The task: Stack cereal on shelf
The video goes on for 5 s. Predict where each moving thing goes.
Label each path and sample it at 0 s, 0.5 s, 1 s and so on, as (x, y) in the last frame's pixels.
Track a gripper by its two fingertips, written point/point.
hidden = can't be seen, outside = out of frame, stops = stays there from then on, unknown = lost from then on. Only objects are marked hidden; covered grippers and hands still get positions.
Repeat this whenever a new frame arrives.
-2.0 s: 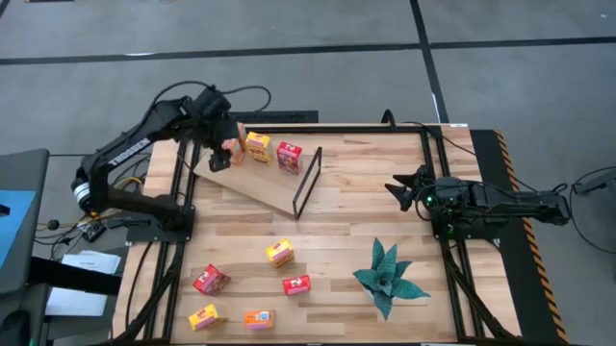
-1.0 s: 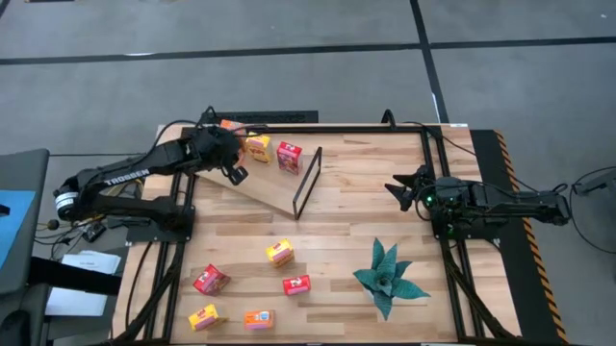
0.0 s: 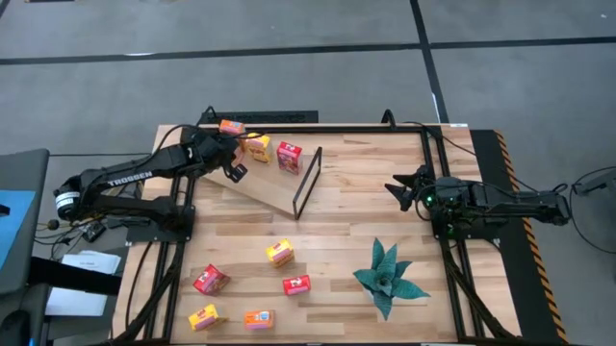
robot's left gripper: (234, 149)/(234, 149) (233, 147)/(233, 147) (231, 159)/(231, 159) (231, 159)/(231, 159) (231, 154)/(231, 154) (231, 147)/(231, 147) (238, 154)/(238, 154) (253, 203)/(254, 206) (291, 178)/(282, 191) (281, 251)/(276, 267) (261, 291)/(257, 313)

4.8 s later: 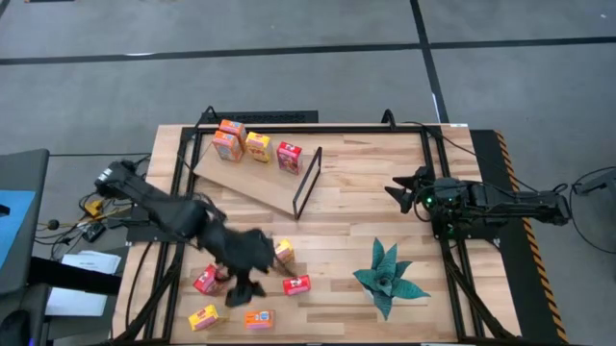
robot's left gripper: (269, 275)/(265, 296) (262, 308)/(260, 330) (263, 316)/(266, 338) (267, 308)/(271, 330) (264, 309)/(268, 332) (263, 306)/(266, 329) (266, 310)/(268, 333) (268, 310)/(270, 332) (267, 316)/(268, 332) (266, 317)/(267, 332) (259, 298)/(259, 309)

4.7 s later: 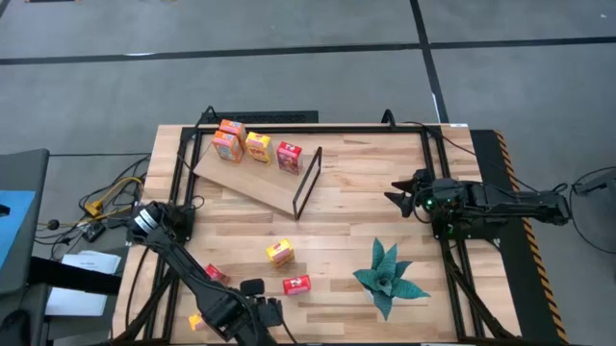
robot's left gripper: (266, 317)/(266, 329) (241, 271)/(241, 282) (241, 191)/(239, 202) (235, 164)/(232, 173) (230, 168)/(226, 175) (230, 161)/(225, 168) (230, 157)/(225, 165) (231, 155)/(224, 167) (229, 145)/(225, 159) (257, 166)/(257, 174) (252, 188)/(252, 188)

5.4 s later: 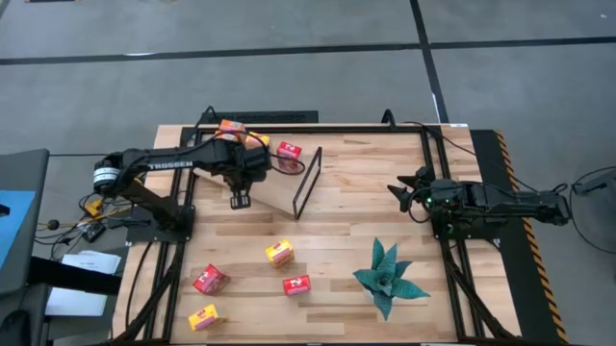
robot's left gripper: (245, 183)/(245, 183) (244, 173)/(244, 173) (248, 174)/(248, 174) (261, 169)/(261, 169) (248, 167)/(248, 167) (241, 163)/(241, 163) (236, 161)/(236, 161) (237, 160)/(237, 160) (240, 187)/(240, 188) (242, 248)/(245, 263) (268, 224)/(275, 240)

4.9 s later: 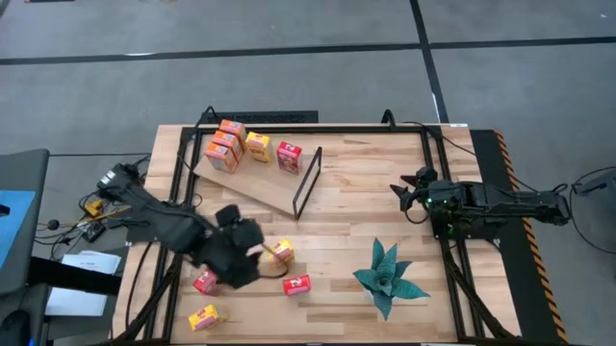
yellow cereal box: (280, 254) (280, 254) hidden hidden hidden hidden hidden hidden hidden (257, 172) (257, 165)
robot's left gripper: (258, 233)/(264, 250) (290, 234)/(294, 250) (283, 241)/(288, 256) (280, 241)/(285, 256) (279, 241)/(284, 260) (279, 242)/(286, 262) (280, 242)/(285, 256) (279, 243)/(282, 252) (260, 205)/(260, 215) (254, 154)/(252, 163) (253, 157)/(249, 165)

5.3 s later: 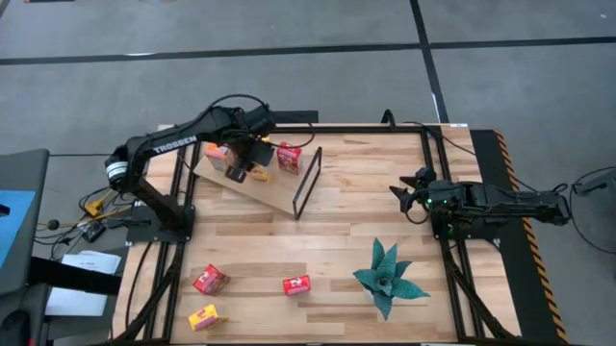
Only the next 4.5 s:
robot's left gripper: (260, 157)/(255, 165) (257, 157)/(253, 164) (257, 152)/(253, 160) (256, 150)/(252, 158) (257, 152)/(251, 160) (257, 149)/(249, 163) (257, 141)/(251, 156) (270, 149)/(270, 159) (266, 164)/(266, 164) (267, 160)/(267, 160)

